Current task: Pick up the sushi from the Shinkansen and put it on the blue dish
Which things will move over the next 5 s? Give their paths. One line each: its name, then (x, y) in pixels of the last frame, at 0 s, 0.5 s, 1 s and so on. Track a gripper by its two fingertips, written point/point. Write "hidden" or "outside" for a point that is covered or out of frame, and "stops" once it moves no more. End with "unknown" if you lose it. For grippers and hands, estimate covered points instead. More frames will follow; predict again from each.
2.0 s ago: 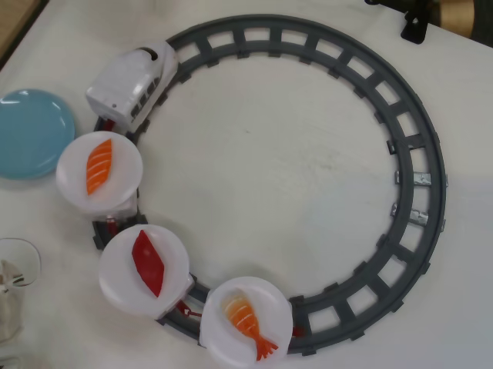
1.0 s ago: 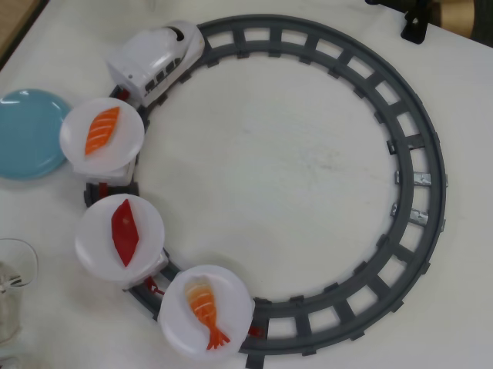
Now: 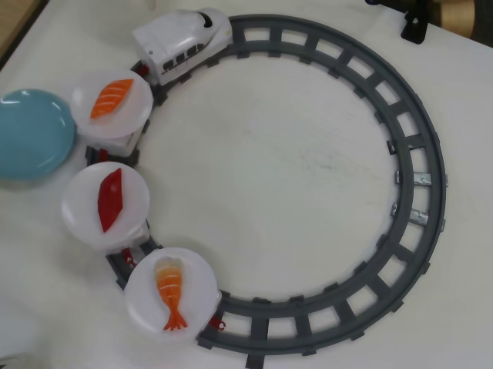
orange shrimp sushi: (170, 291) (154, 278) (140, 264) (128, 249) (118, 232) (110, 218) (104, 200) (100, 182) (98, 165) (99, 149) (103, 134)
red tuna sushi: (110, 200) (106, 182) (105, 166) (108, 152) (112, 141) (101, 138) (93, 111) (99, 94) (106, 79) (117, 64) (129, 49)
orange salmon sushi: (112, 98) (120, 83) (129, 69) (139, 56) (151, 44) (161, 35) (175, 25) (190, 17) (205, 12) (221, 7) (238, 4)
white toy Shinkansen train with plates: (143, 161) (144, 148) (147, 135) (150, 124) (155, 112) (160, 101) (168, 91) (175, 82) (184, 74) (195, 67) (208, 60)
white robot gripper: outside outside (73, 175)/(54, 146) (104, 157)/(87, 132) (116, 150)/(103, 134) (98, 145)/(85, 128) (75, 131)/(65, 112) (69, 139)/(54, 115) (86, 154)/(70, 128) (101, 154)/(84, 129) (113, 145)/(96, 122)

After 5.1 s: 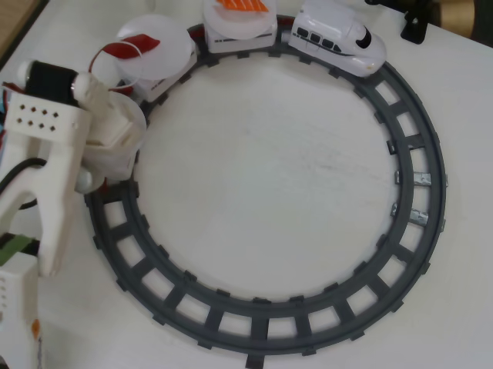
orange shrimp sushi: (104, 131) (78, 121) (53, 111) (6, 130) (3, 130) (7, 127) stops
red tuna sushi: (131, 46) (145, 35) (160, 23) (175, 14) (192, 7) (211, 3) (228, 0) (246, 0) (265, 0) (284, 1) (301, 2)
orange salmon sushi: (242, 3) (260, 3) (278, 3) (295, 5) (311, 8) (326, 13) (341, 19) (356, 27) (370, 37) (384, 46) (397, 58)
white toy Shinkansen train with plates: (210, 58) (223, 54) (235, 49) (248, 49) (260, 48) (273, 49) (286, 52) (298, 56) (311, 60) (324, 65) (335, 71)
white robot gripper: (116, 143)/(99, 121) (87, 135)/(74, 113) (59, 127)/(49, 104) (7, 147)/(6, 124) (6, 144)/(0, 122) (12, 141)/(0, 117) (15, 143)/(0, 114) (17, 145)/(0, 114) outside outside outside

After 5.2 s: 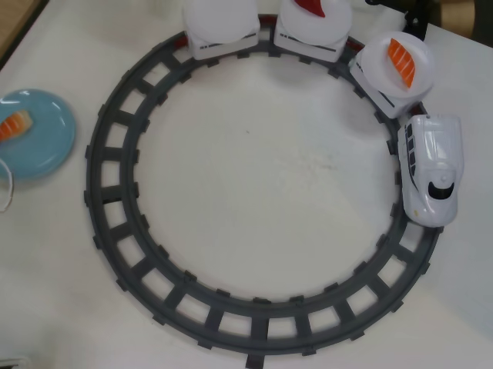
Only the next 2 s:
red tuna sushi: (308, 3) (324, 7) (340, 10) (357, 17) (372, 25)
orange salmon sushi: (401, 62) (412, 76) (422, 91) (431, 106) (437, 123)
white toy Shinkansen train with plates: (340, 73) (351, 82) (362, 91) (371, 100) (379, 111)

